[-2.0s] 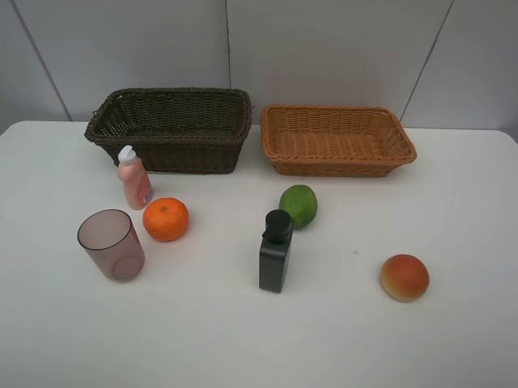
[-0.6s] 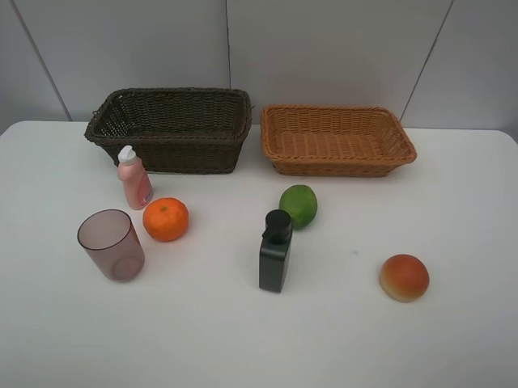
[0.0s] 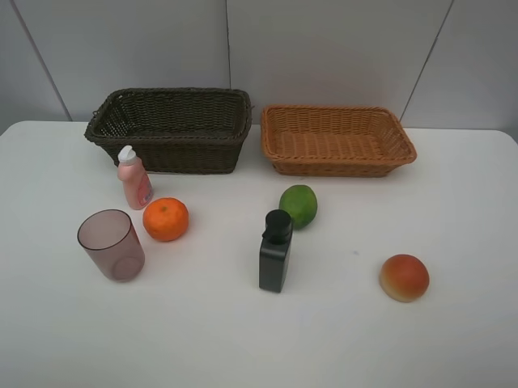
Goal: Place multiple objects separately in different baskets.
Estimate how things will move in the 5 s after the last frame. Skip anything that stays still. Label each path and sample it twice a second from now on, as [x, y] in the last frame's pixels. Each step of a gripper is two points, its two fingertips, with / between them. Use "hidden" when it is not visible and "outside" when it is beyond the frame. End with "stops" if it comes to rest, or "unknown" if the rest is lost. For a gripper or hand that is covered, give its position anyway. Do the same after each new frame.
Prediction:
black robot gripper: outside outside outside [430, 222]/[425, 207] [401, 259]/[395, 246] [396, 270]/[393, 254] [392, 281]/[392, 262] [387, 283]/[394, 262] [384, 289]/[403, 264] [380, 291]/[408, 263] [379, 293]/[409, 262]

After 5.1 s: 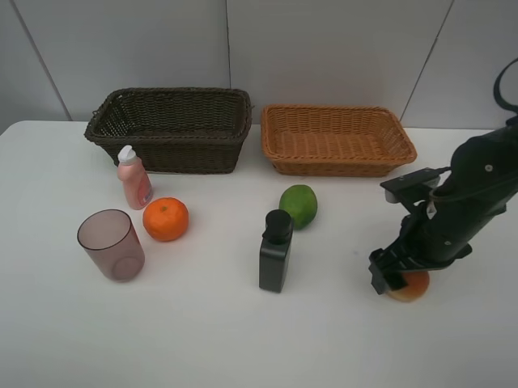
red-orange peach: [404, 278] [404, 278] [404, 278] [403, 279] [403, 279] [403, 277] [405, 266] [402, 185] [389, 104] [377, 96] [367, 117]
black robot gripper: [380, 293]/[410, 263] [378, 304]/[409, 267] [378, 304]/[409, 268] [380, 302]/[408, 268] [382, 300]/[407, 268] [384, 297]/[407, 266] [386, 285]/[410, 255] [379, 203]/[410, 176] [366, 119]/[403, 101] [357, 109]/[388, 94] [351, 127]/[379, 114]

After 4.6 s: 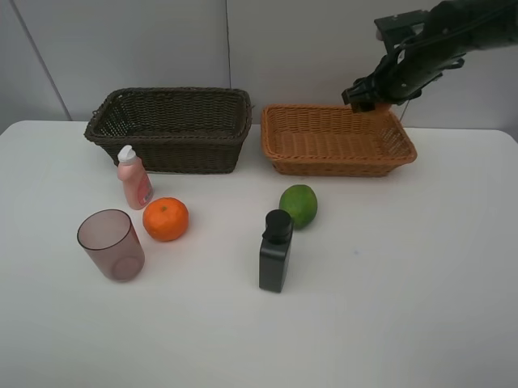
red-orange peach: [373, 99] [365, 123] [356, 130] [357, 134] [359, 138] [359, 140] hidden hidden [359, 140] stops
black robot gripper: [355, 112]/[384, 97] [349, 133]/[377, 120] [344, 137]/[383, 124] [337, 129]/[380, 118] [330, 121]/[377, 112] [304, 128]/[355, 117] [273, 166]/[339, 163] [254, 191]/[326, 192] [244, 206]/[318, 209] [244, 220]/[316, 221] [245, 235]/[314, 234]

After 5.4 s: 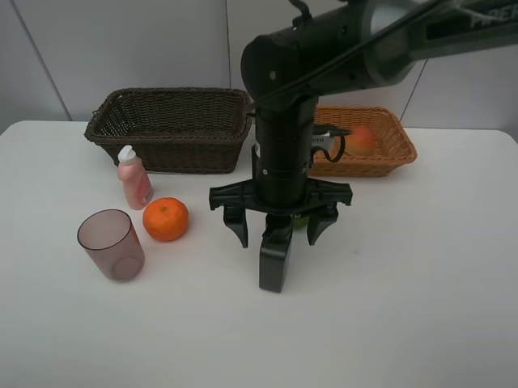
black rectangular bottle: [276, 251] [277, 251] [277, 251] [278, 251] [273, 230] [263, 185] [254, 140] [229, 82] [203, 50] [208, 81] [208, 88]
black robot gripper: [245, 247]/[312, 245] [252, 250]/[304, 247] [258, 252]/[297, 250] [261, 254]/[293, 251] [257, 231]/[289, 229] [248, 184]/[280, 182] [239, 137]/[272, 135] [215, 80]/[246, 78] [190, 56]/[210, 46] [197, 92]/[214, 79] [199, 99]/[215, 86]

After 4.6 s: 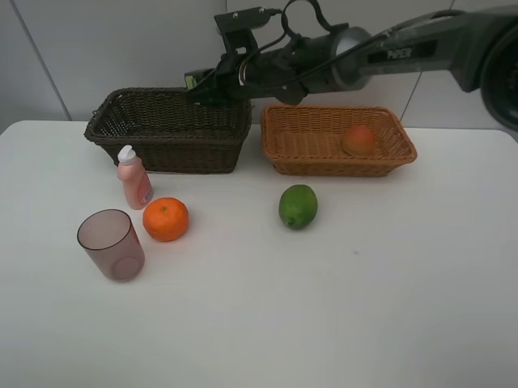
black rectangular bottle: [209, 86] [208, 89] [209, 101] [213, 119] [191, 136] stops
black robot gripper: [199, 98]/[215, 84] [199, 99]/[215, 86] [199, 110]/[216, 97] [195, 116]/[217, 99] [194, 120]/[212, 99] [189, 97]/[200, 74] [201, 86]/[218, 66] [214, 77]/[237, 60] [236, 109]/[281, 102] [257, 141]/[320, 143] [265, 172]/[326, 174]

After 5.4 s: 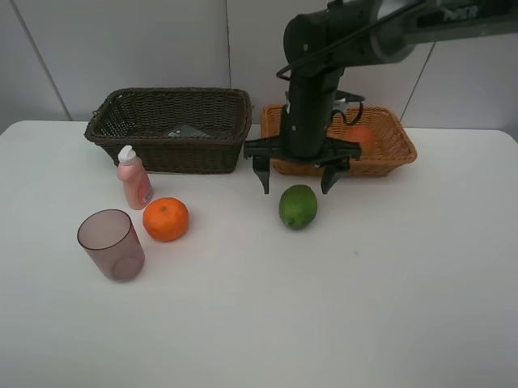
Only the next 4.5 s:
green lime: [298, 206] [298, 206] [298, 206] [298, 206] [299, 207] [299, 207] [302, 208] [310, 191] [321, 146] [340, 107]
black robot gripper: [266, 194]/[325, 194] [272, 205]/[327, 203] [271, 209]/[323, 208] [273, 210]/[321, 210] [277, 211]/[321, 210] [278, 212]/[321, 210] [281, 214]/[323, 211] [287, 199]/[331, 194] [295, 154]/[343, 149] [316, 113]/[360, 108]

